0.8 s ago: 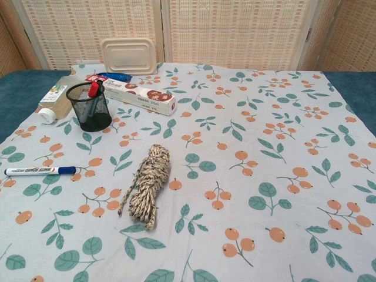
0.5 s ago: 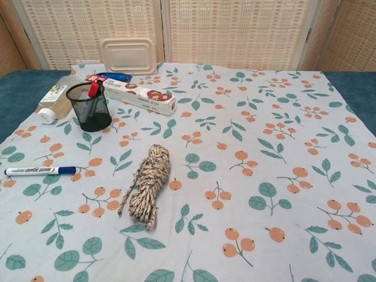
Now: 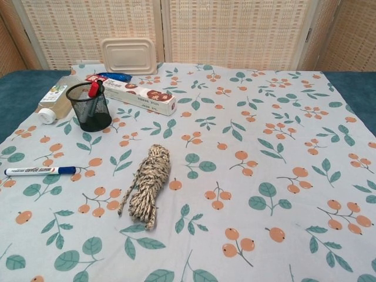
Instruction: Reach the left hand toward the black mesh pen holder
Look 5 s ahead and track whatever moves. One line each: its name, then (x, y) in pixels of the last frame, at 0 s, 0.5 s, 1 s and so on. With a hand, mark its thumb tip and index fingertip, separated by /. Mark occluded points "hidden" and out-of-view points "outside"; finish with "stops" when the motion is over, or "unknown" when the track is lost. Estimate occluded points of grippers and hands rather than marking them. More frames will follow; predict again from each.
white marker with blue cap: (40, 171) (40, 171) (40, 171) (40, 171) (39, 172) (37, 168) (18, 111) (29, 45) (60, 25) (76, 70) (89, 98)
left robot hand: outside (21, 153)/(51, 113) (38, 161)/(54, 137) (52, 172)/(61, 157) (57, 177)/(62, 168) (55, 171)/(57, 163) (27, 107)/(30, 97) outside (51, 11)/(60, 9) (65, 56)/(71, 46) (77, 68)/(88, 49)

